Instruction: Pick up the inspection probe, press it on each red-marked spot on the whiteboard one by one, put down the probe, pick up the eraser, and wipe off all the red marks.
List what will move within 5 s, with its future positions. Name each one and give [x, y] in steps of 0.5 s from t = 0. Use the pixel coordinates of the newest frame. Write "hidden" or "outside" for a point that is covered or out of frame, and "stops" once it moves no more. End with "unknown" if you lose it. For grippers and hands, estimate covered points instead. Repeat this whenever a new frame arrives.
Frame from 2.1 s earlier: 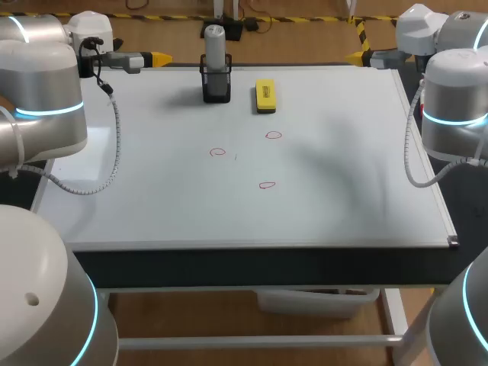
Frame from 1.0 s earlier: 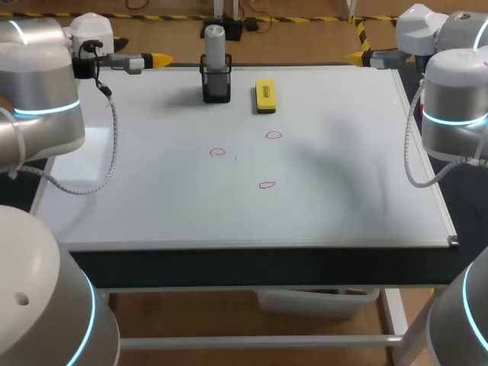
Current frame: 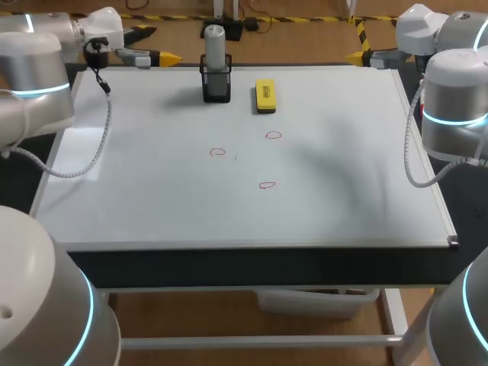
gray cylindrical inspection probe: [216, 60] [216, 60] [216, 60] [216, 60] [216, 60] [216, 60] [216, 60] [216, 59] [216, 57] [215, 52] [215, 43]
robot's left gripper: [166, 42] [179, 45] [191, 42] [199, 39] [212, 38] [220, 37] [223, 40] [223, 43] [221, 43] [220, 38] [220, 29]

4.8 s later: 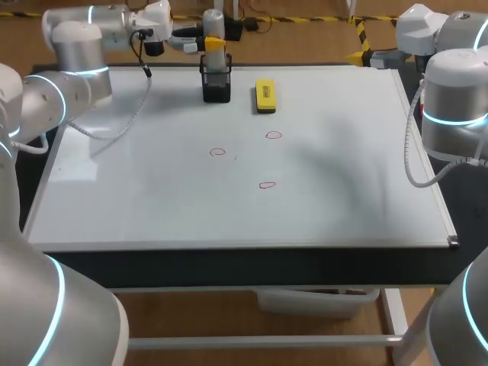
gray cylindrical inspection probe: [215, 47] [214, 36] [208, 28] [187, 29] [170, 35] [155, 44] [147, 50] [143, 54] stops
robot's left gripper: [220, 34] [219, 22] [215, 11] [192, 11] [172, 20] [157, 30] [148, 39] stops

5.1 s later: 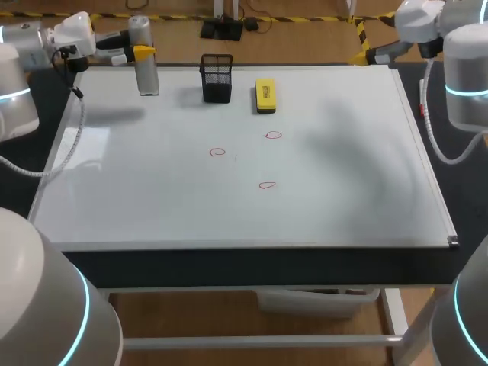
robot's right gripper: [365, 40] [342, 34] [325, 33] [327, 40] [320, 47] [308, 51] [299, 54] [298, 54] [294, 58] [285, 70] [274, 77]

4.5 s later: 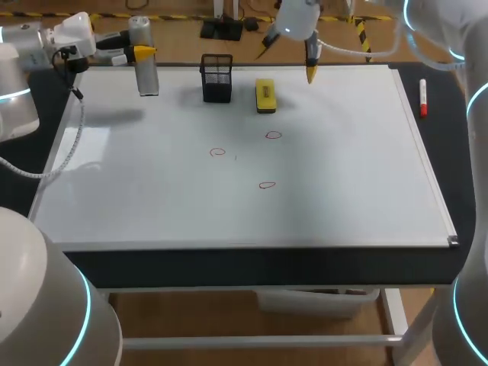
yellow whiteboard eraser: [265, 96] [265, 96] [265, 96] [265, 96] [265, 96] [265, 96] [265, 96] [265, 96] [265, 96] [274, 93] [282, 91]
robot's right gripper: [285, 70] [274, 77] [271, 81] [269, 88] [268, 91] [269, 92] [268, 95] [267, 95] [267, 95] [268, 96] [275, 92]

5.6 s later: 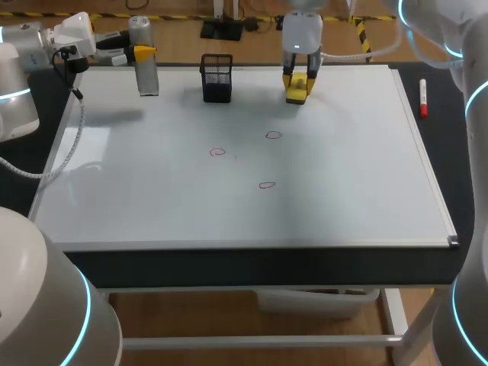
gray cylindrical inspection probe: [144, 56] [144, 56] [144, 56] [144, 56] [144, 56] [144, 56] [144, 56] [156, 61] [172, 68] [188, 80] [206, 98]
yellow whiteboard eraser: [298, 88] [319, 91] [336, 96] [347, 101] stops
robot's left gripper: [147, 41] [147, 41] [147, 41] [147, 41] [147, 41] [147, 41] [147, 41] [147, 41] [171, 48] [195, 66] [210, 85]
robot's right gripper: [300, 88] [321, 91] [337, 95] [346, 100] stops

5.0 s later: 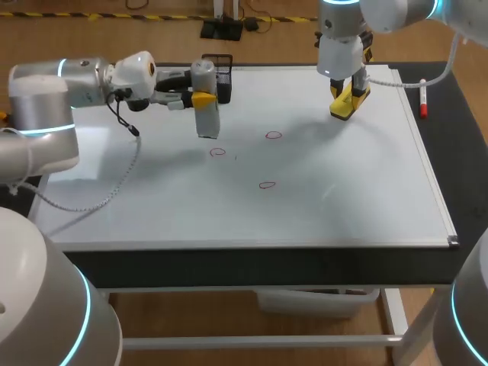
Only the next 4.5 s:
gray cylindrical inspection probe: [206, 98] [213, 112] [215, 117] [216, 119] [215, 119] [213, 115] [211, 109] [208, 103] [190, 84] [166, 71]
robot's left gripper: [210, 85] [218, 98] [220, 103] [221, 106] [220, 106] [219, 106] [218, 106] [214, 91] [197, 69] [169, 54]

